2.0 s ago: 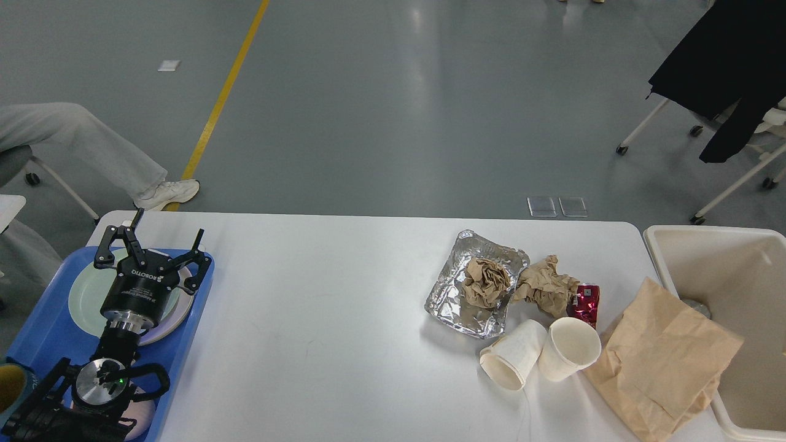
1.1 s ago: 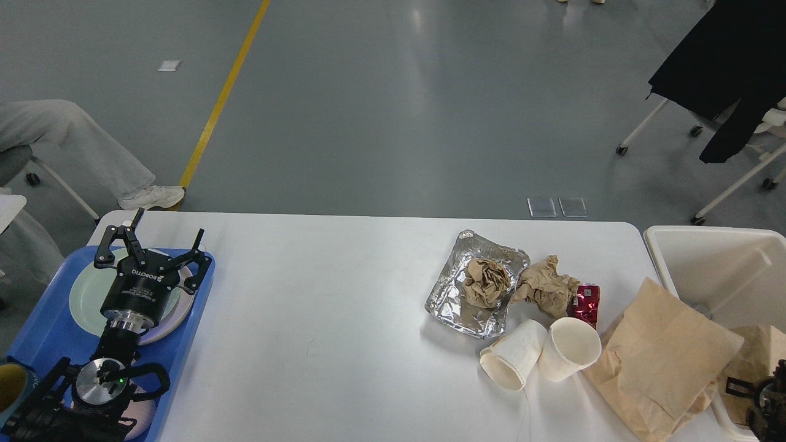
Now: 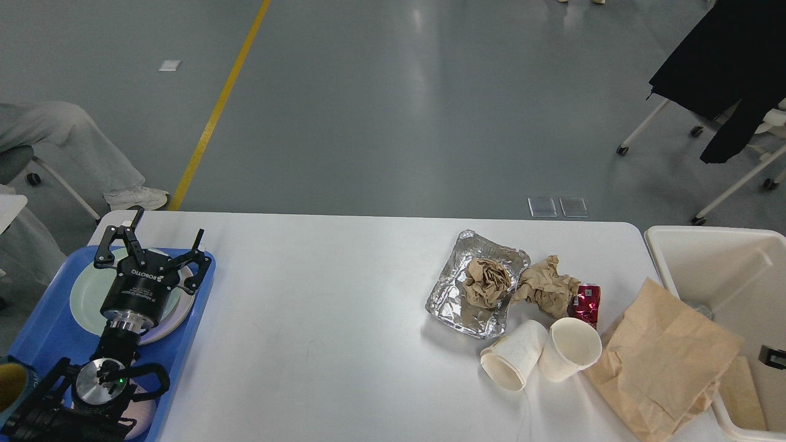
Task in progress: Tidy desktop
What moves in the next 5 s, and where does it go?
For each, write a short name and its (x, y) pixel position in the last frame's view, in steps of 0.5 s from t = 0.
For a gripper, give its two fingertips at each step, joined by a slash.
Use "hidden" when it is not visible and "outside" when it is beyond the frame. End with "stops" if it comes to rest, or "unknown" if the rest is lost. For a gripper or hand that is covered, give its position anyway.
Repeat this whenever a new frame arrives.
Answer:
brown paper bag: (662, 360) (662, 360) (662, 360) (662, 360) (662, 360) (660, 364) (656, 366) (653, 370) (654, 373) (660, 376) (694, 360)
robot's right gripper: outside outside (675, 254)/(753, 250) (620, 245)/(695, 240) (618, 284)/(677, 297) (612, 322)/(664, 341) (601, 320)/(652, 342) (605, 337)/(639, 351) (623, 354)/(623, 354) (630, 355)/(630, 355) (673, 331)/(673, 331)

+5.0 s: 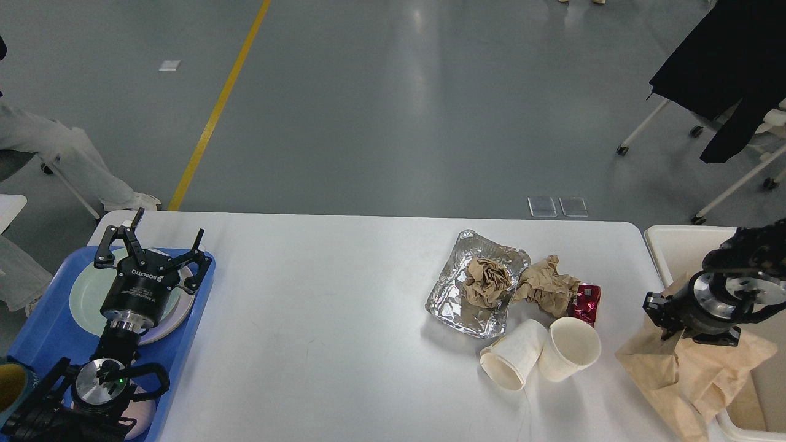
brown paper bag: (694, 360) (740, 314) (750, 326) (755, 348) (751, 371) (743, 372) (730, 374) stops
robot's right gripper: (674, 330)/(674, 330) (724, 275)/(724, 275) (764, 277)/(764, 277) (769, 313)/(769, 313) (763, 352)/(766, 353) (737, 336)/outside (729, 313)/outside (695, 261)/(762, 269) (614, 232)/(689, 224) (582, 234)/(652, 226) (542, 330)/(601, 324)

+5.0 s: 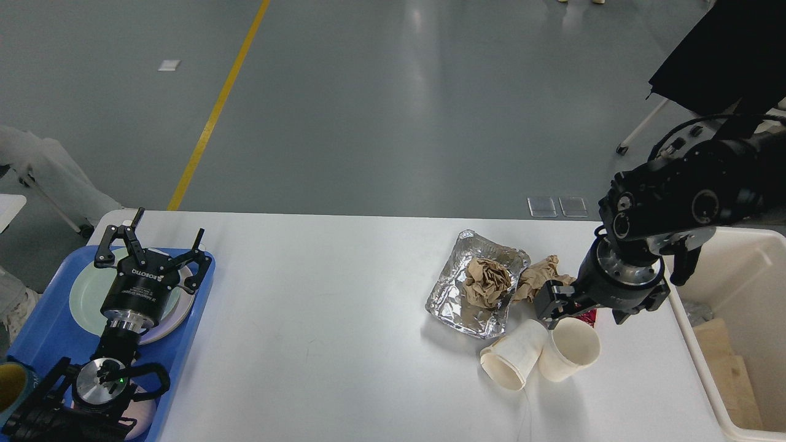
white paper cup: (569, 349) (569, 349) (571, 350) (578, 356) (620, 341) (675, 283) (748, 294) hidden hidden hidden (752, 417)
white paper cup: (515, 355) (515, 355) (515, 355) (517, 356) (531, 368) stops
robot's right gripper: (541, 331)/(600, 325) (520, 354)/(571, 340) (552, 362)/(556, 361) (559, 371)/(559, 371) (590, 348)/(590, 348) (652, 276)/(652, 276) (745, 286)/(745, 286) (772, 351)/(772, 351) (736, 373)/(737, 373) (733, 352)/outside (759, 334)/outside

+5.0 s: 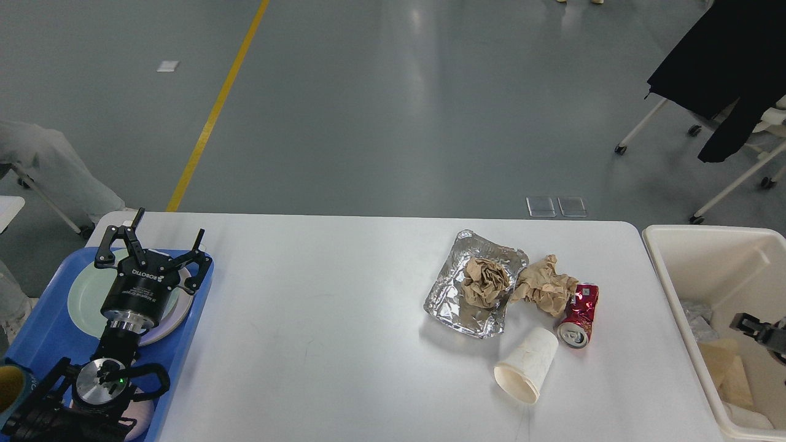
aluminium foil tray: (476, 285) (476, 285) (476, 285) (476, 285) (476, 285) (477, 285) (479, 284) (478, 284) (478, 283) (483, 277) (593, 247)
crumpled brown paper: (486, 282) (486, 282) (486, 282) (486, 282) (486, 282) hidden (489, 280) (490, 281) (489, 278) (493, 258) (601, 225)
robot's right gripper: (753, 331)/outside (676, 298)/(744, 304) (577, 291)/(647, 289) (541, 280)/(609, 292) (474, 295)/(519, 266) (423, 333)/(452, 295) (436, 342)/(461, 317) (445, 323)/(445, 323) (442, 334)/(442, 334) (429, 305)/(429, 305) (530, 235)/(530, 235)

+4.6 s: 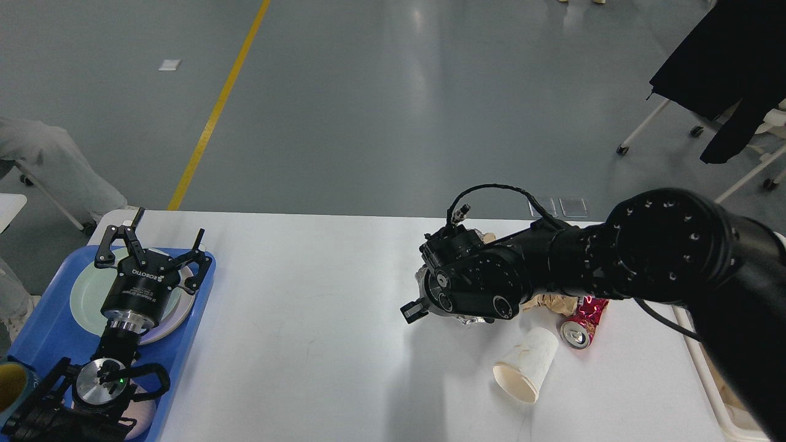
aluminium foil tray: (484, 276) (610, 243) (718, 245) (785, 281) (783, 339) (774, 364) (765, 389) (760, 405) stops
crumpled brown paper: (494, 255) (618, 220) (727, 227) (785, 243) hidden hidden (744, 398) stops
robot's right gripper: (432, 297)/(432, 297) (547, 235)/(547, 235) (644, 226)/(644, 226) (755, 270)/(755, 270) (726, 333)/(726, 333) (728, 358)/(728, 358) (714, 344)/(774, 352) (729, 322)/outside (688, 290)/(757, 294) (608, 279)/(685, 272) (520, 320)/(578, 327)

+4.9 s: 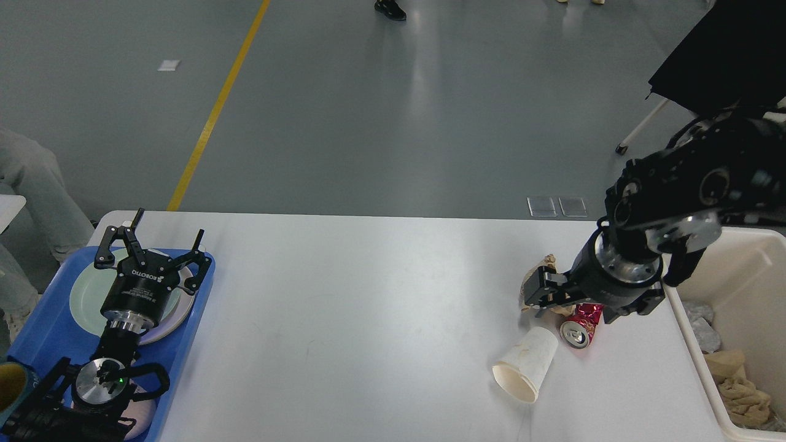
white paper cup: (526, 365) (520, 367) (515, 370) (511, 372) (506, 371) (508, 370) (518, 364) (589, 337) (700, 312) (781, 302) (785, 336)
robot's right gripper: (533, 314)/(595, 319) (493, 332)/(539, 353) (501, 337)/(546, 358) (484, 350)/(530, 368) (489, 366)/(514, 376) (496, 378)/(496, 378) (508, 365)/(508, 365) (592, 327)/(592, 327) (667, 298)/(667, 298) (783, 290)/(783, 290) (782, 339)/(782, 339)

